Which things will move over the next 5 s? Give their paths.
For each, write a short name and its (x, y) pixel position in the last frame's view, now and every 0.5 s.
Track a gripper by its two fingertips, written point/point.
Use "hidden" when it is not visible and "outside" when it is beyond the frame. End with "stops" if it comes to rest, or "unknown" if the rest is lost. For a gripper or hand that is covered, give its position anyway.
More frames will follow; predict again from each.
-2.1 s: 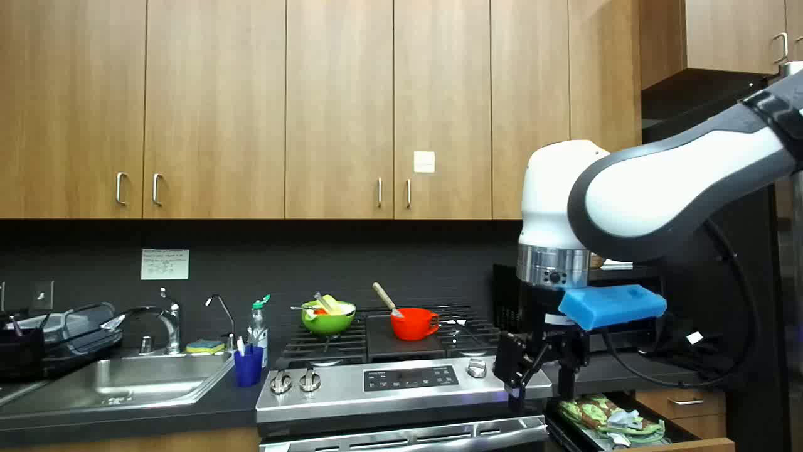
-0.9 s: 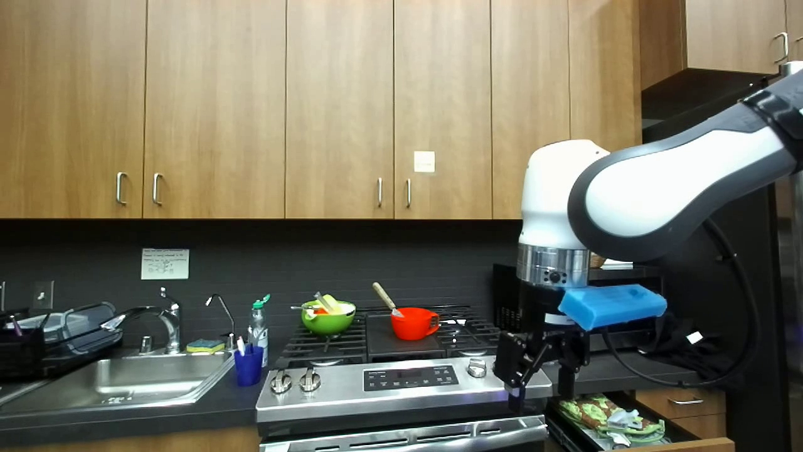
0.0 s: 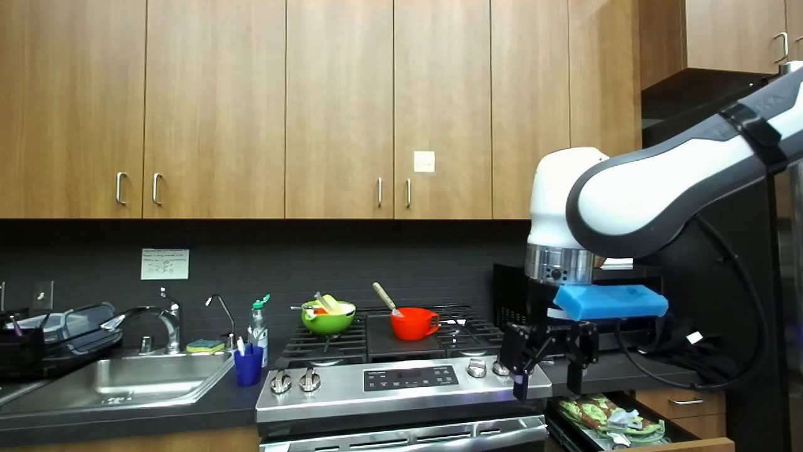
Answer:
gripper: (568, 390)/(520, 396) (581, 389)/(530, 388) (584, 391)/(528, 382) (583, 392)/(527, 382) (583, 392)/(527, 382) (583, 392)/(527, 382) (583, 392)/(527, 382) (582, 392)/(526, 382) (555, 387)/(496, 369) (576, 372)/(524, 348) (629, 363)/(583, 338)

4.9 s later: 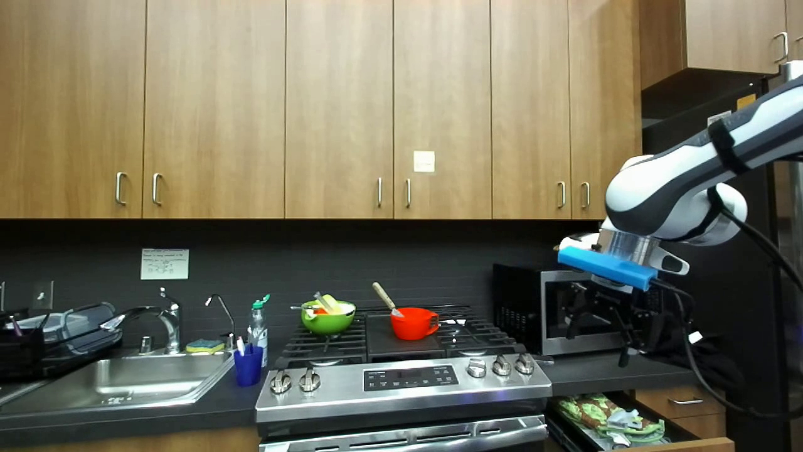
gripper: (617, 365)/(570, 340) (636, 359)/(592, 334) (637, 360)/(592, 335) (632, 353)/(596, 327) (628, 363)/(603, 337) (626, 387)/(606, 362) (632, 398)/(617, 376) (621, 402)/(606, 381) (631, 413)/(616, 393) (635, 423)/(622, 403) (635, 419)/(625, 400)

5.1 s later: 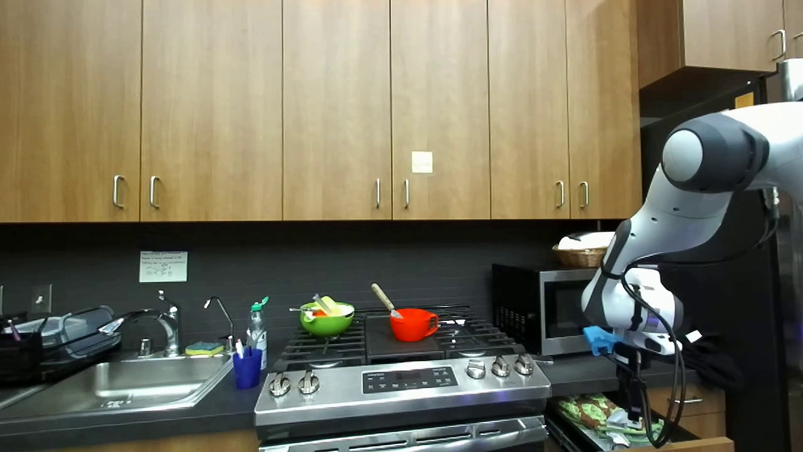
gripper: (633, 419)/(623, 400) (633, 425)/(621, 406) (640, 437)/(625, 417) (639, 423)/(625, 403) (635, 420)/(621, 401) (639, 433)/(624, 413) (633, 421)/(619, 402) (631, 427)/(617, 408) (630, 430)/(616, 410) (627, 431)/(613, 411) (622, 428)/(613, 416)

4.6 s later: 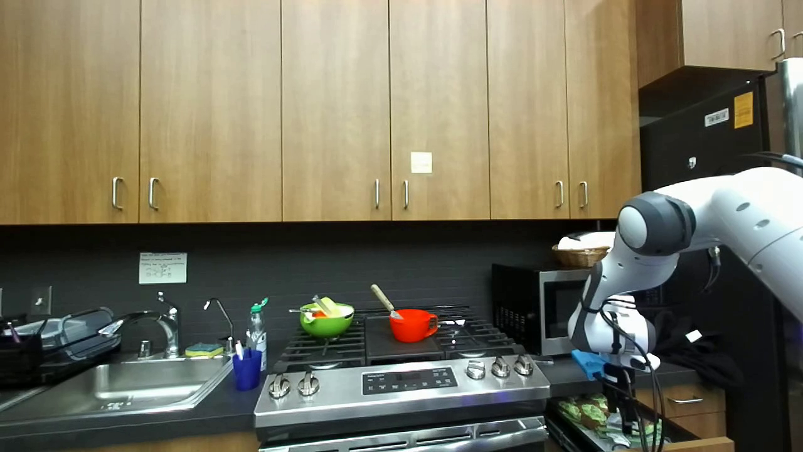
gripper: (627, 431)/(613, 412) (621, 427)/(614, 417) (619, 424)/(613, 417) (605, 412)/(603, 410) (603, 413)/(602, 412) (644, 429)/(633, 416) (658, 436)/(637, 413) (650, 432)/(630, 407) (643, 426)/(623, 401) stops

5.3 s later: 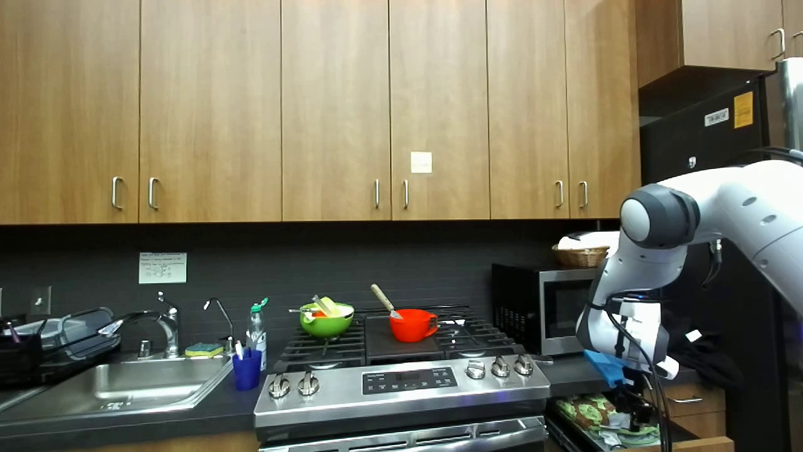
small white plastic clip: (622, 421) (619, 422) (612, 405) (603, 385) (593, 365) (577, 348) (566, 340) (559, 332) (552, 333) (547, 342) (554, 354)
gripper: (634, 429)/(620, 411) (628, 429)/(619, 418) (622, 415)/(614, 403) (618, 388)/(610, 376) (606, 373)/(600, 361) (585, 356)/(579, 345) (574, 349)/(569, 338) (568, 340)/(563, 330) (560, 337)/(555, 328) (554, 347)/(549, 338) (567, 360)/(562, 351)

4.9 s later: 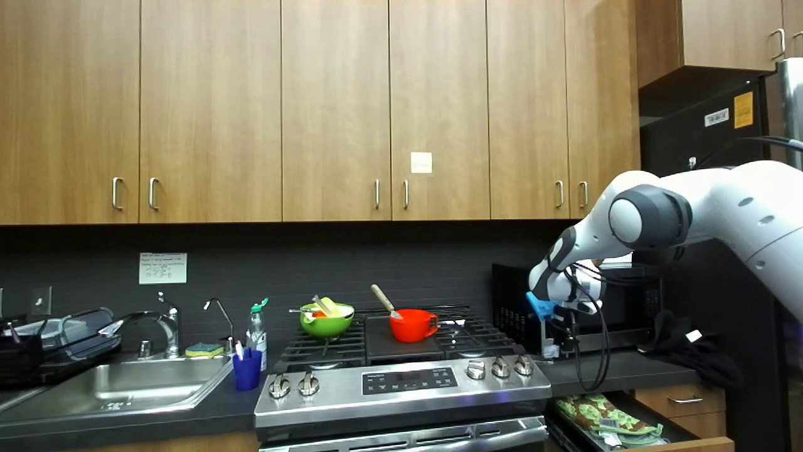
small white plastic clip: (552, 352) (558, 360) (565, 368) stops
gripper: (562, 356)/(557, 348) (572, 363)/(567, 355) (572, 362)/(565, 349) (572, 362)/(565, 349) (582, 372)/(572, 355) (600, 376)/(589, 358) (619, 393)/(603, 375) (641, 415)/(620, 398) (656, 422)/(628, 407) (675, 435)/(641, 422) (695, 451)/(657, 439)

